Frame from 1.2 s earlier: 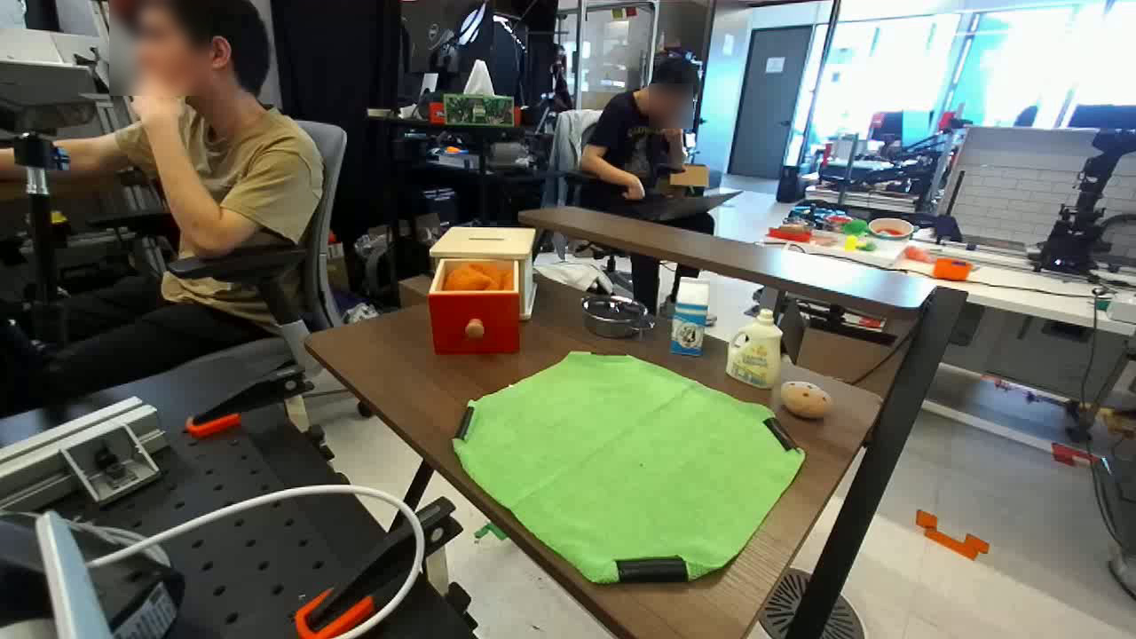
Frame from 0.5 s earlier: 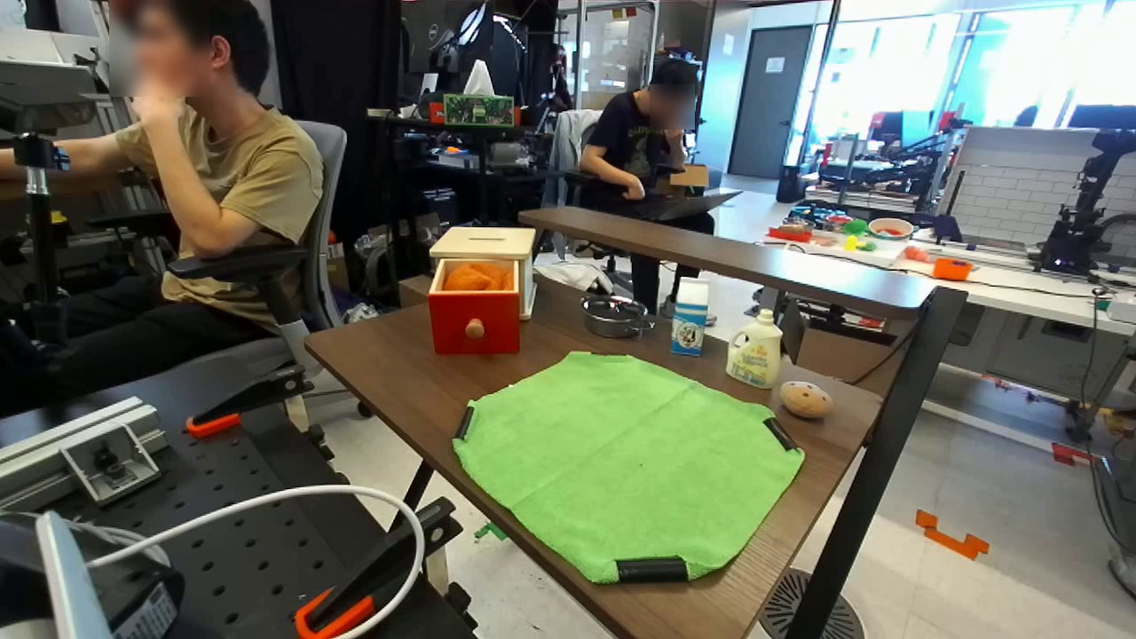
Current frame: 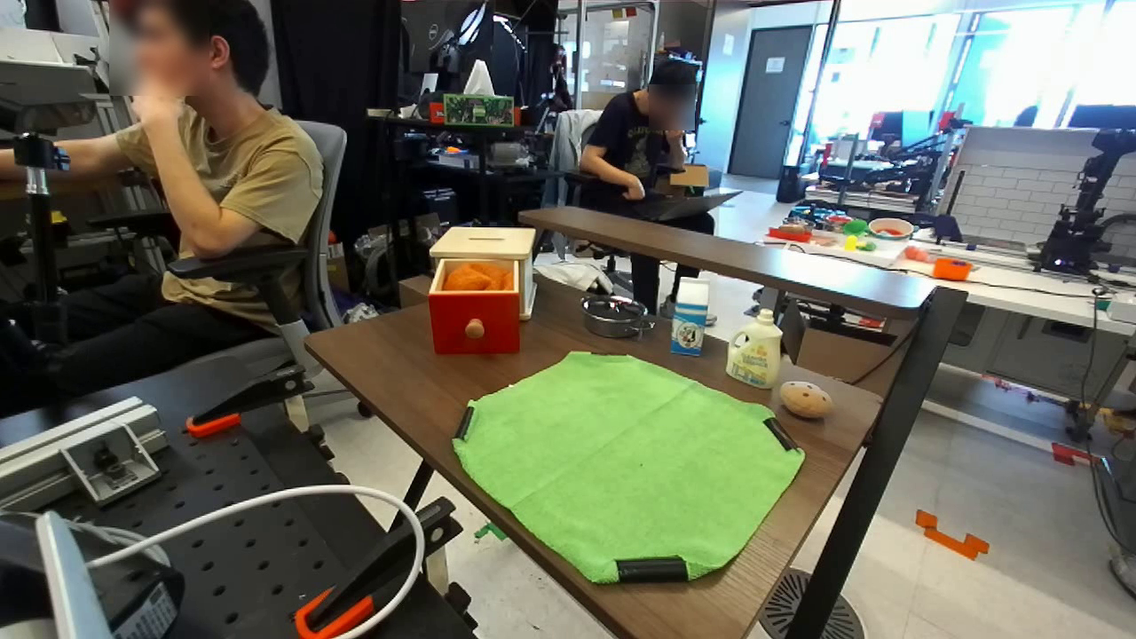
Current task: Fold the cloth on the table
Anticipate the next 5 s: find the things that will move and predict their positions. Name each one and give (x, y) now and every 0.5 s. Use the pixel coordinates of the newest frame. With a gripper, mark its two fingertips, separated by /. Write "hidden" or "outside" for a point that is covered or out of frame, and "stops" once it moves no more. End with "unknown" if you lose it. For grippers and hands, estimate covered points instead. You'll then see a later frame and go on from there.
gripper: outside outside outside (466, 57)/(378, 85) (516, 232)/(430, 233) (501, 362)/(414, 349) (507, 407)/(419, 394) (509, 423)/(426, 412) (508, 427)/(433, 420) (491, 425)/(461, 423) (479, 419)/(475, 419)

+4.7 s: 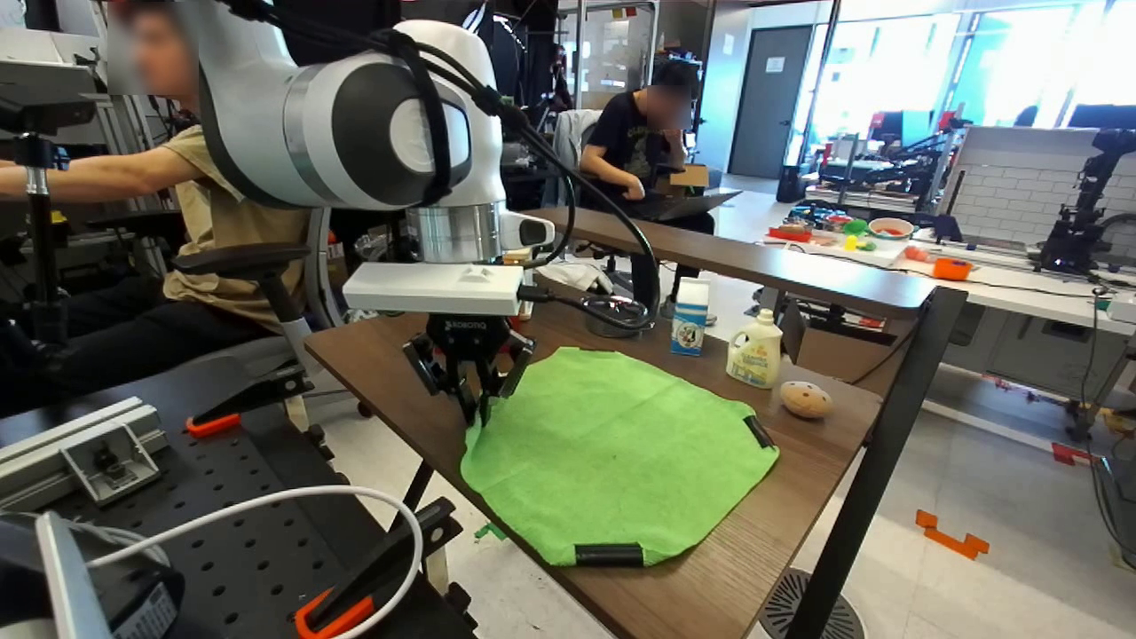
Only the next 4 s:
green cloth: (611, 451) (607, 449) (605, 447) (626, 442) (645, 435) (653, 439) (661, 443) stops
gripper: (486, 422)/(471, 421) (475, 418)/(472, 418) (484, 396)/(481, 396) (556, 336)/(552, 336) (619, 307)/(616, 307) (663, 334)/(659, 333) (705, 377)/(701, 376) (743, 414)/(723, 410) (804, 428)/(727, 411)

